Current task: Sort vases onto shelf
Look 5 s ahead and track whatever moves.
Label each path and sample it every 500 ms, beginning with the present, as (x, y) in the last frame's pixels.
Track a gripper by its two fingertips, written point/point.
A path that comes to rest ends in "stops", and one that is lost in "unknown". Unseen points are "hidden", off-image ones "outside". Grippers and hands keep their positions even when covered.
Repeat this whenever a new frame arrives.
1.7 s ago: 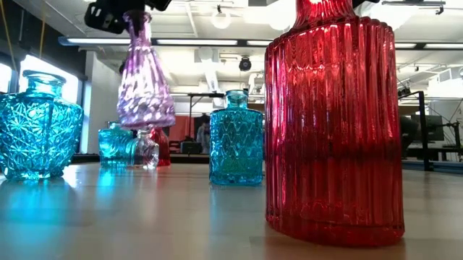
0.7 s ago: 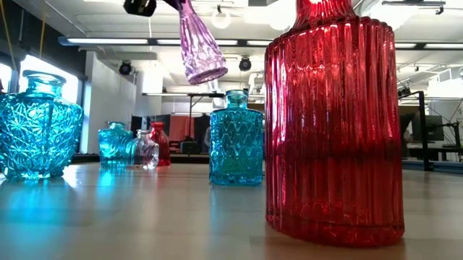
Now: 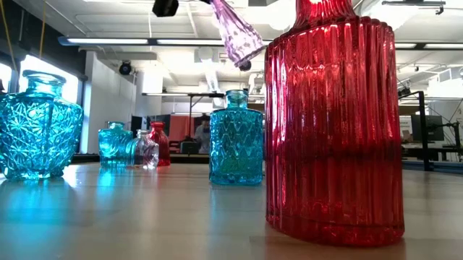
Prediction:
purple glass vase: (237, 29) (240, 26) (244, 23) (248, 20) (249, 21) (247, 23) (247, 27) (248, 30) (251, 33) (259, 48) (260, 63)
robot's right gripper: outside/(249, 5) (228, 12)/(232, 20) (217, 10)/(222, 18) (218, 10)/(222, 17) (219, 12)/(221, 15) (219, 12)/(221, 15) (223, 18)/(225, 22) (233, 14)/(235, 18) (241, 23)/(244, 26) (253, 37)/(257, 39) (253, 51)/(257, 53)

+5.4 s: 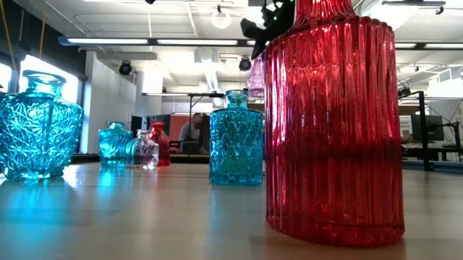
robot's left gripper: outside (185, 4)/outside (182, 8)/(185, 2) stops
robot's right gripper: (253, 68)/(258, 70) (258, 77)/(262, 78) (252, 84)/(256, 85) (251, 87)/(255, 88) (251, 89)/(257, 89) (252, 90)/(259, 91) (251, 90)/(258, 91) (252, 86)/(258, 88) (254, 88)/(260, 89) stops

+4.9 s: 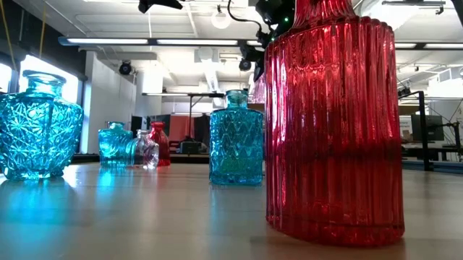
robot's right gripper: (255, 89)/(262, 90) (256, 89)/(262, 90) (255, 90)/(263, 91) (252, 86)/(263, 88) (258, 67)/(269, 70) (262, 50)/(273, 57) (267, 51)/(279, 61) (276, 34)/(290, 48) (285, 54)/(299, 66) (303, 78)/(314, 87) (310, 103)/(321, 109)

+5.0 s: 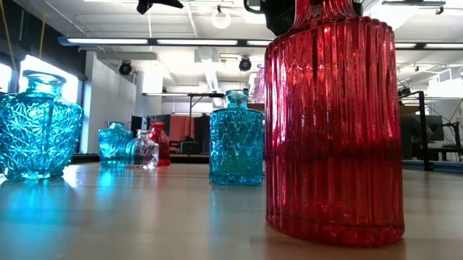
robot's right gripper: (310, 103)/(321, 109) (309, 125)/(321, 127) (319, 125)/(321, 126) (322, 120)/(322, 120) (313, 91)/(313, 91) (312, 55)/(312, 55) (312, 50)/(312, 50) (308, 61)/(308, 61) (303, 72)/(303, 72) (303, 76)/(303, 76) (302, 81)/(302, 81)

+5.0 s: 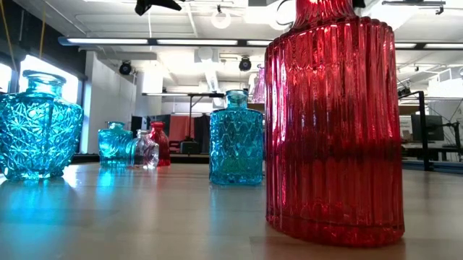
robot's right gripper: (302, 81)/(302, 81) (304, 83)/(304, 83) (302, 86)/(302, 86) (301, 92)/(301, 92) (301, 92)/(302, 92) (300, 91)/(303, 93) stops

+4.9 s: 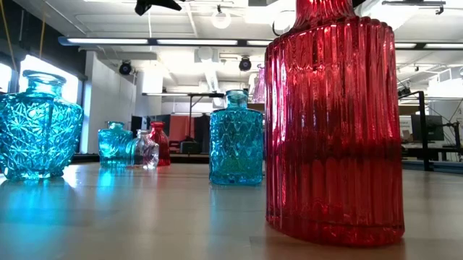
robot's left gripper: (182, 9)/(185, 3) (182, 9)/(185, 2) (182, 9)/(185, 2) (182, 9)/(185, 2) outside (197, 14)/(201, 7) (190, 27)/(194, 19) (135, 44)/(140, 39) (114, 39)/(119, 34) (89, 48)/(94, 45) (76, 40)/(81, 36)
robot's right gripper: (297, 91)/(303, 94) (298, 82)/(303, 84) (290, 69)/(295, 73) (279, 55)/(283, 60) (270, 42)/(275, 48) (267, 30)/(272, 37) (268, 22)/(271, 30) (271, 25)/(274, 32) (274, 26)/(277, 33) (281, 26)/(284, 34) (283, 28)/(285, 35)

